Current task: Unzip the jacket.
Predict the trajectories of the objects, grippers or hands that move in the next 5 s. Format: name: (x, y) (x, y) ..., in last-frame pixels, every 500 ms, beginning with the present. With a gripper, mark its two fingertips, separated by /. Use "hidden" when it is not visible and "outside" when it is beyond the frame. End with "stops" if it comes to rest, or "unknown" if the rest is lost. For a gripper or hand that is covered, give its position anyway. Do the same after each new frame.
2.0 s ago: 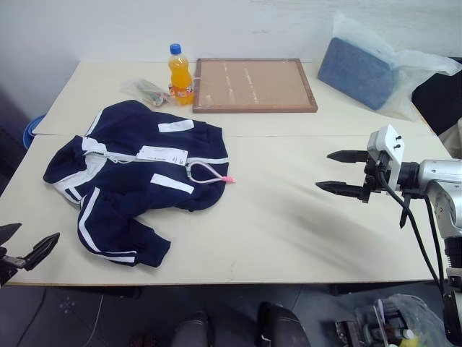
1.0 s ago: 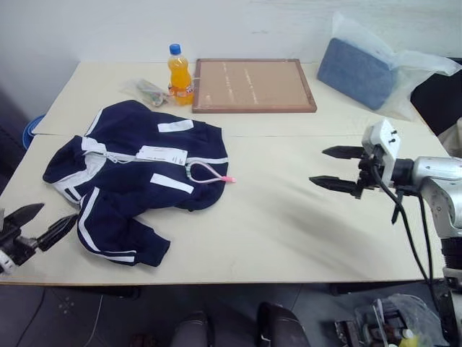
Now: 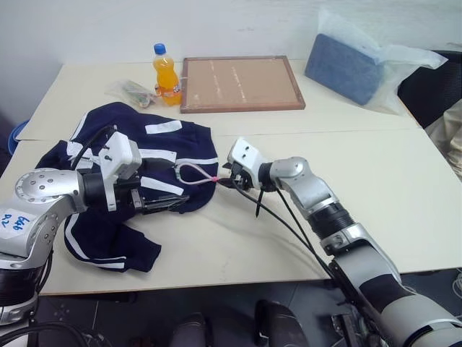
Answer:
navy jacket with white stripes: (122, 179) (126, 177) (134, 174) (128, 178) (122, 179) (122, 178) (117, 179) (116, 179) (165, 194) (169, 193) (196, 200)
pink loop keychain: (199, 174) (219, 168) (268, 154) (418, 194) (418, 197) (418, 195) (412, 192) (410, 191) (414, 192) (417, 194) (422, 197)
white paper zipper tag: (151, 157) (155, 156) (162, 154) (155, 156) (149, 158) (149, 156) (144, 157) (144, 159) (191, 171) (194, 171) (221, 182)
left gripper: (175, 164)/(190, 197) (186, 164)/(199, 197) (212, 165)/(222, 197) (231, 163)/(240, 197) (190, 158)/(204, 194) (104, 149)/(123, 179) (108, 151)/(127, 182) (122, 151)/(140, 182) (108, 178)/(102, 216) (127, 200)/(122, 239) (153, 220)/(149, 237)
right gripper: (222, 166)/(215, 181) (236, 172)/(233, 178) (280, 161)/(276, 165) (426, 200)/(424, 202) (396, 150)/(367, 171) (215, 176)/(209, 214) (180, 191)/(172, 214) (181, 194)/(180, 198) (245, 207)/(244, 213) (249, 208)/(248, 213) (279, 225)/(277, 230)

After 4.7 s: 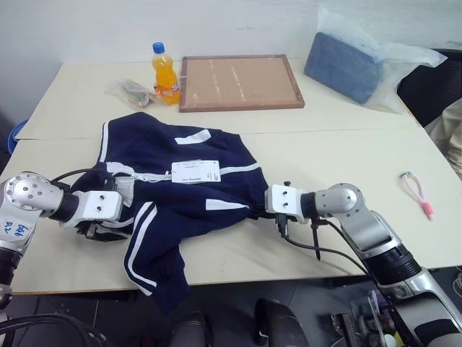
navy jacket with white stripes: (170, 193) (213, 205) (251, 217) (258, 223) (250, 224) (250, 225) (249, 225) (249, 226) (249, 226) (248, 226) (245, 226)
pink loop keychain: (417, 194) (425, 199) (430, 203) (425, 202) (423, 200) (425, 201) (427, 202) (428, 202) (427, 202) (425, 201) (422, 200)
white paper zipper tag: (196, 171) (237, 190) (273, 208) (277, 217) (269, 217) (271, 217) (273, 218) (273, 214) (270, 208) (269, 201) (286, 191)
left gripper: (132, 215)/(128, 237) (167, 224)/(163, 237) (195, 237)/(192, 244) (195, 255)/(190, 266) (183, 241)/(173, 275) (198, 218)/(188, 251) (213, 195)/(203, 228) (218, 192)/(207, 224) (218, 193)/(207, 225) (218, 197)/(206, 227) (214, 202)/(203, 231)
right gripper: (250, 208)/(248, 213) (298, 236)/(297, 242) (339, 262)/(338, 267) (345, 267)/(344, 278) (347, 248)/(355, 288) (310, 230)/(312, 263) (274, 212)/(269, 237) (266, 206)/(262, 230) (267, 194)/(264, 217) (275, 190)/(271, 209) (294, 195)/(292, 200)

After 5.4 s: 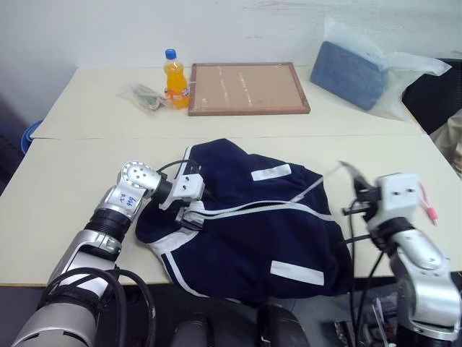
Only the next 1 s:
white paper zipper tag: (355, 176) (440, 171) (374, 213)
left gripper: (214, 200)/(203, 230) (213, 201)/(202, 230) (200, 193)/(195, 220)
right gripper: (357, 181)/(355, 186) (435, 182)/(433, 187) (397, 198)/(386, 211)

